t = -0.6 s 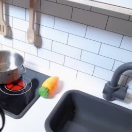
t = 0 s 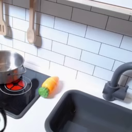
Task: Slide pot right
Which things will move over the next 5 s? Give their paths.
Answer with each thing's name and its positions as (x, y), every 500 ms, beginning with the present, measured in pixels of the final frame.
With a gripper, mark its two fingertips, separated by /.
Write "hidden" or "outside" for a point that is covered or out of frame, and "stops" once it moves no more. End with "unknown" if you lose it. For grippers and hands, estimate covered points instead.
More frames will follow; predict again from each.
black robot gripper: outside outside outside (0, 107)/(1, 113) (0, 92)/(2, 97) (0, 76)/(4, 81) (0, 64)/(5, 69) (0, 61)/(6, 65) (0, 61)/(8, 65) (0, 62)/(9, 67) (0, 64)/(11, 69)

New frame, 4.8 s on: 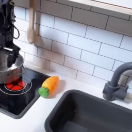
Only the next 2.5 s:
steel pot: (5, 67) (7, 69) (8, 70) (11, 73) (15, 76) (19, 79)
black robot gripper: (0, 62)/(9, 67) (0, 67)/(12, 72) (1, 71)/(16, 76) (4, 75)/(20, 80) (9, 77)/(26, 82) (13, 79)/(30, 84)

